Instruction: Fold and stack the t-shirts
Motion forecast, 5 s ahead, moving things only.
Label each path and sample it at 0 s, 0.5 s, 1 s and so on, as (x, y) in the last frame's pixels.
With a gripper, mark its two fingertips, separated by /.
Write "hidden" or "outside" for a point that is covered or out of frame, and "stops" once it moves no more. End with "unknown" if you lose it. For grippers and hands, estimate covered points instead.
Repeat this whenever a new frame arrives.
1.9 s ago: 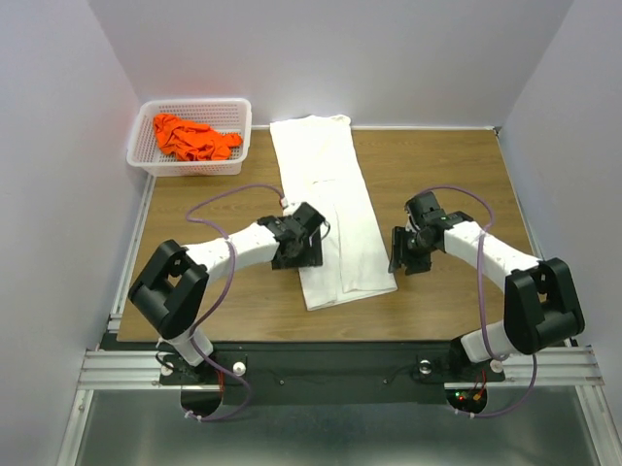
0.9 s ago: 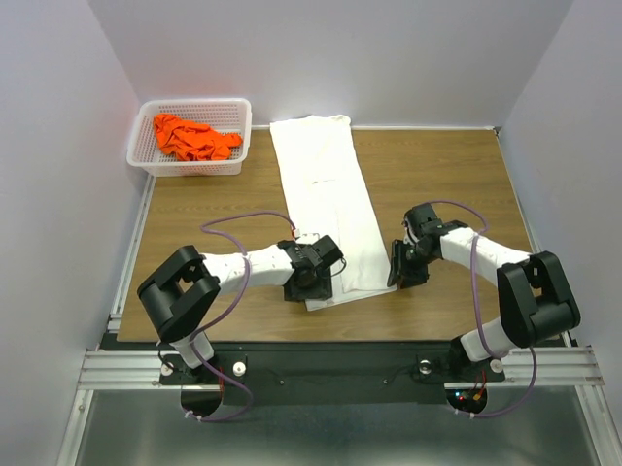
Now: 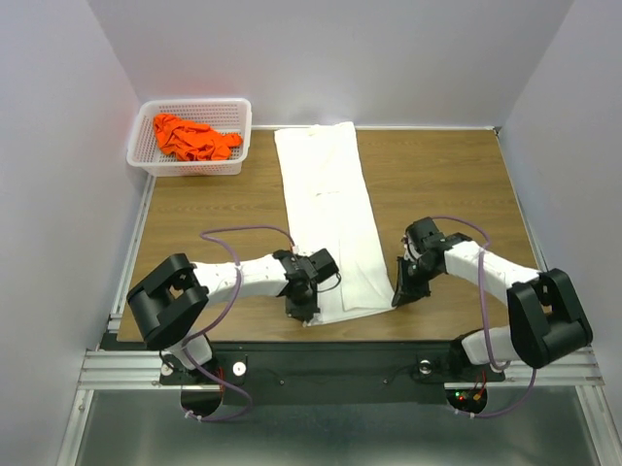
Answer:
white t-shirt with black print: (331, 225) (327, 206) (325, 193) (323, 188) (322, 187) (321, 186) (321, 186) (318, 185) (315, 183) (315, 183) (317, 194)
robot's left gripper: (307, 321)/(307, 321) (300, 274)/(300, 274) (283, 206)/(283, 206) (287, 189)/(287, 189) (282, 192)/(282, 192) (266, 191)/(287, 190) (272, 202)/(295, 201) (292, 236)/(298, 236) (294, 235)/(300, 236) (294, 235)/(300, 236) (295, 245)/(302, 246)
robot's right gripper: (392, 306)/(392, 306) (381, 256)/(381, 256) (366, 206)/(366, 206) (368, 197)/(368, 197) (364, 190)/(364, 190) (361, 190)/(367, 190) (343, 185)/(349, 186) (329, 203)/(331, 203) (336, 171)/(339, 171) (343, 182)/(348, 183) (351, 234)/(356, 235)

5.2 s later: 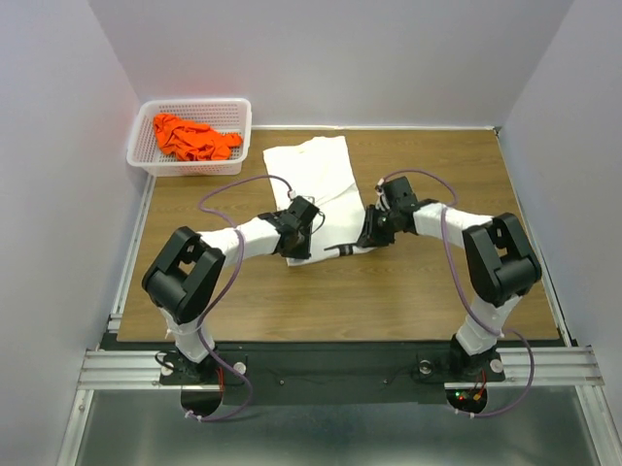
white t-shirt with black print: (319, 201) (321, 234) (321, 234) (320, 231) (314, 219) (314, 219) (314, 219) (314, 219) (314, 219) (315, 219) (318, 224)
robot's left gripper: (298, 257)/(304, 258) (289, 279)/(308, 281) (298, 261)/(314, 263) (293, 243)/(307, 245) (286, 201)/(300, 202) (274, 190)/(297, 190) (245, 268)/(273, 264) (249, 274)/(274, 270) (251, 274)/(275, 271) (261, 276)/(278, 274) (282, 278)/(282, 278)
robot's right gripper: (359, 245)/(364, 246) (379, 267)/(384, 268) (374, 257)/(379, 257) (375, 255)/(380, 256) (375, 255)/(380, 256) (368, 257)/(376, 258) (355, 277)/(366, 280) (351, 274)/(360, 278) (350, 274)/(359, 277) (351, 274)/(358, 277) (360, 277)/(360, 277)

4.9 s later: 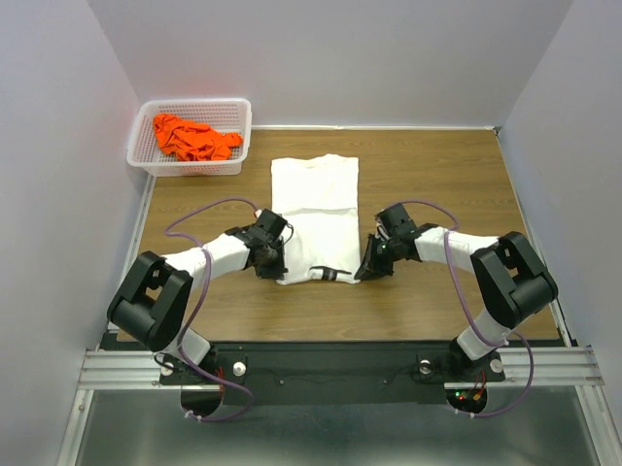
white t-shirt with black print: (316, 219) (325, 241) (328, 241) (326, 233) (322, 229) (320, 226) (324, 222) stops
robot's left gripper: (282, 278)/(282, 278) (291, 302)/(291, 302) (292, 273)/(292, 273) (279, 236)/(279, 236) (278, 226)/(278, 226) (276, 220)/(276, 220) (282, 208)/(282, 208) (286, 210)/(286, 210) (265, 200)/(291, 198) (291, 220)/(298, 220) (287, 243)/(295, 242)
robot's right gripper: (357, 278)/(357, 278) (380, 289)/(380, 289) (386, 241)/(386, 241) (367, 204)/(367, 204) (359, 203)/(359, 203) (357, 203)/(357, 203) (367, 197)/(367, 197) (370, 209)/(370, 209) (364, 200)/(374, 201) (339, 209)/(344, 209) (355, 192)/(360, 193)

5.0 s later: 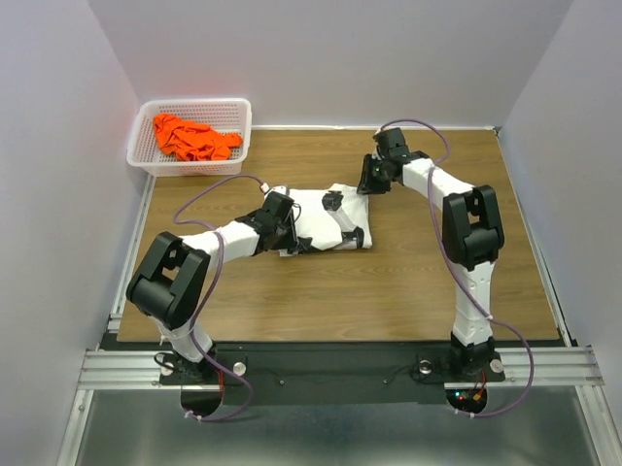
white t-shirt with black print: (325, 219) (324, 219) (321, 217) (320, 217) (320, 218) (320, 218) (314, 222) (312, 222) (312, 222) (322, 219) (396, 201)
robot's left gripper: (287, 243)/(295, 242) (291, 199)/(303, 197) (289, 193)/(293, 192) (281, 193)/(295, 190) (287, 236)/(291, 235) (287, 235)/(291, 234) (281, 242)/(289, 240) (246, 229)/(272, 221) (231, 233)/(258, 223) (227, 232)/(254, 222) (222, 231)/(250, 222)
robot's right gripper: (355, 192)/(360, 193) (340, 193)/(344, 194) (353, 195)/(355, 196) (327, 195)/(329, 196) (310, 244)/(312, 245) (335, 238)/(337, 239) (357, 242)/(359, 243) (363, 215)/(372, 218) (346, 218)/(356, 219) (347, 219)/(348, 219) (449, 203)/(449, 203)

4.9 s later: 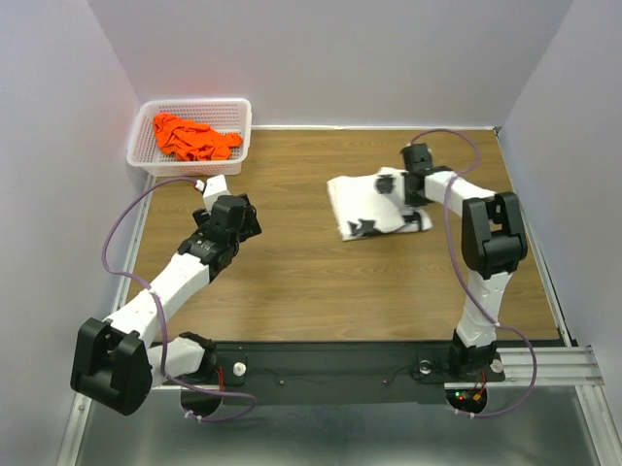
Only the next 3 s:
white t-shirt with black print: (378, 204) (465, 187) (472, 185) stops
robot's left gripper: (222, 230)/(250, 220) (222, 229)/(249, 220) (218, 229)/(246, 220) (206, 215)/(236, 203) (138, 208)/(171, 185) (124, 233)/(156, 212) (138, 246)/(166, 225)
robot's right gripper: (417, 204)/(417, 204) (505, 192)/(505, 192) (516, 186)/(516, 186) (506, 183)/(531, 184) (572, 139)/(609, 170) (535, 195)/(575, 219) (493, 203)/(534, 215)

